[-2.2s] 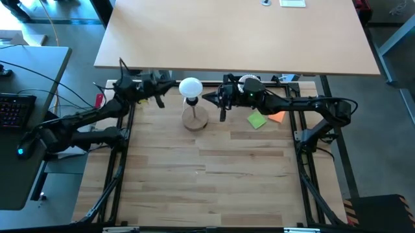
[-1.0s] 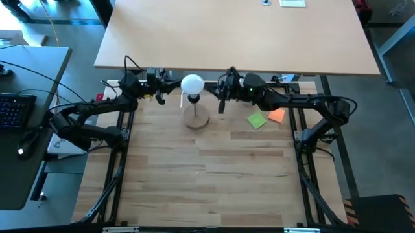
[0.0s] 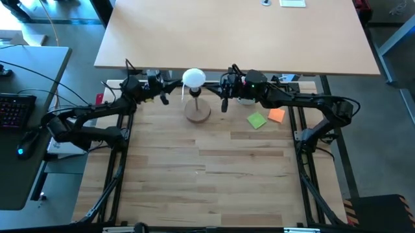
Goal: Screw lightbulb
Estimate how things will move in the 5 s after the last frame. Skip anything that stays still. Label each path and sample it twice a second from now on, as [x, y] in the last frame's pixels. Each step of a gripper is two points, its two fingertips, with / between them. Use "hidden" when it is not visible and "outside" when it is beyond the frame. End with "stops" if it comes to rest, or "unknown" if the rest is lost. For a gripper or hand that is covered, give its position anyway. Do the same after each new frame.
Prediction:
robot's left gripper: [181, 81]/[181, 81] [187, 74]/[187, 74] [188, 86]/[188, 86] [181, 81]/[181, 81] [187, 83]/[187, 83] [190, 95]/[190, 95] [181, 74]/[181, 74] [185, 77]/[185, 77] [188, 87]/[188, 87] [183, 75]/[183, 75] [192, 93]/[192, 93]
robot's right gripper: [207, 86]/[207, 86] [204, 85]/[204, 85] [208, 75]/[208, 75] [208, 80]/[208, 80] [207, 81]/[207, 81] [212, 73]/[212, 73] [204, 88]/[204, 88] [205, 81]/[205, 81] [210, 72]/[210, 72] [205, 82]/[205, 82] [214, 67]/[214, 67]

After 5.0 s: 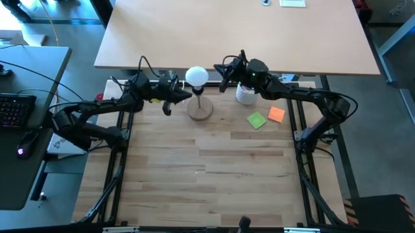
white lightbulb: [196, 78] [196, 77] [197, 77] [197, 76] [198, 72] [198, 73] [198, 74] [199, 73] [199, 74] [198, 74] [199, 69]
robot's left gripper: [192, 93]/[192, 93] [180, 73]/[180, 73] [190, 81]/[190, 81] [187, 90]/[187, 90] [187, 71]/[187, 71] [196, 93]/[196, 93] [183, 66]/[183, 66] [190, 72]/[190, 72] [196, 88]/[196, 88] [184, 68]/[184, 68] [190, 72]/[190, 72]
robot's right gripper: [214, 67]/[214, 67] [206, 85]/[206, 85] [210, 72]/[210, 72] [212, 73]/[212, 73] [207, 79]/[207, 79] [215, 66]/[215, 66] [208, 80]/[208, 80] [211, 72]/[211, 72] [216, 65]/[216, 65] [207, 82]/[207, 82] [208, 73]/[208, 73]

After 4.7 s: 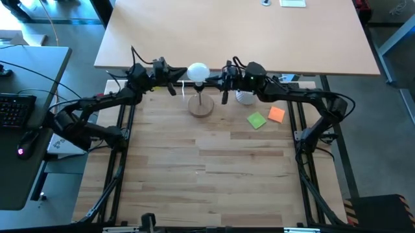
white lightbulb: [198, 74] [200, 66] [200, 67] [200, 66] [200, 66] [200, 67] [200, 67] [200, 67] [200, 69] [198, 78] [196, 87]
lamp stand with round wooden base: [200, 101] [202, 95] [202, 95] [202, 95] [202, 95] [202, 95] [202, 95] [202, 96] [201, 97] [200, 106] [199, 114]
robot's left gripper: [186, 68]/[186, 68] [195, 83]/[195, 83] [191, 79]/[191, 79] [188, 67]/[188, 67] [200, 84]/[200, 84] [199, 97]/[199, 97] [193, 104]/[193, 104] [192, 106]/[192, 106] [192, 106]/[192, 106] [192, 108]/[192, 108] [185, 108]/[185, 108]
robot's right gripper: [206, 80]/[206, 80] [213, 64]/[213, 64] [212, 67]/[212, 67] [210, 70]/[210, 70] [217, 60]/[217, 60] [221, 73]/[222, 72] [202, 96]/[204, 88] [201, 90]/[202, 85] [197, 90]/[199, 86] [196, 92]/[197, 91] [194, 107]/[194, 106]

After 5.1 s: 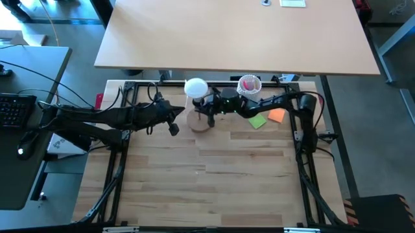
white lightbulb: [196, 89] [196, 98] [197, 98] [198, 98] [199, 97] [200, 96] [205, 93] stops
lamp stand with round wooden base: [199, 116] [199, 123] [199, 123] [200, 122] [201, 122] [204, 120] [209, 117] stops
robot's left gripper: [185, 108]/[185, 108] [184, 108]/[184, 108] [180, 104]/[180, 104] [187, 92]/[187, 92] [190, 90]/[191, 90] [191, 95]/[191, 95] [191, 103]/[191, 103] [189, 88]/[189, 88] [198, 92]/[198, 92] [199, 98]/[199, 98] [195, 85]/[195, 85]
robot's right gripper: [195, 111]/[195, 110] [196, 120]/[196, 118] [208, 117]/[209, 109] [216, 117]/[216, 110] [207, 106]/[207, 105] [210, 100]/[210, 99] [215, 88]/[215, 86] [220, 91]/[220, 89] [219, 91]/[220, 90] [226, 77]/[226, 76] [222, 97]/[222, 96]

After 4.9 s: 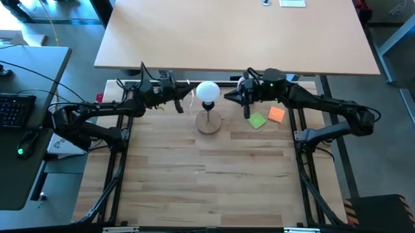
robot's left gripper: [195, 86]/[195, 86] [197, 89]/[197, 89] [198, 99]/[198, 99] [194, 90]/[194, 90] [195, 94]/[195, 94] [198, 102]/[198, 102] [197, 89]/[197, 89] [201, 99]/[201, 99] [201, 99]/[201, 99] [192, 79]/[192, 79] [197, 89]/[197, 89]
robot's right gripper: [225, 96]/[225, 95] [220, 92]/[220, 91] [227, 79]/[227, 78] [222, 98]/[222, 96] [218, 94]/[218, 93] [224, 78]/[225, 77] [218, 98]/[218, 96] [219, 89]/[220, 88] [222, 85]/[222, 84] [218, 92]/[218, 90] [220, 84]/[221, 83]

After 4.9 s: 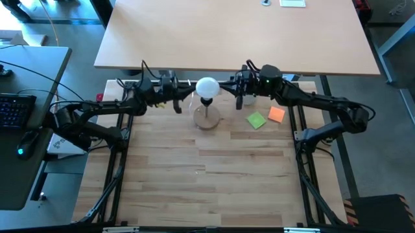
robot's left gripper: [196, 87]/[196, 87] [198, 96]/[198, 96] [194, 85]/[194, 85] [196, 90]/[196, 90] [198, 96]/[198, 96] [196, 89]/[196, 89] [200, 97]/[200, 97] [198, 100]/[198, 100] [194, 87]/[194, 87] [194, 83]/[194, 83] [197, 89]/[197, 89]
robot's right gripper: [220, 86]/[221, 85] [226, 74]/[227, 72] [219, 92]/[219, 91] [218, 84]/[218, 83] [223, 77]/[223, 76] [218, 91]/[218, 89] [221, 81]/[221, 80] [225, 89]/[225, 88] [219, 100]/[220, 93] [216, 90]/[216, 89] [219, 78]/[219, 77]

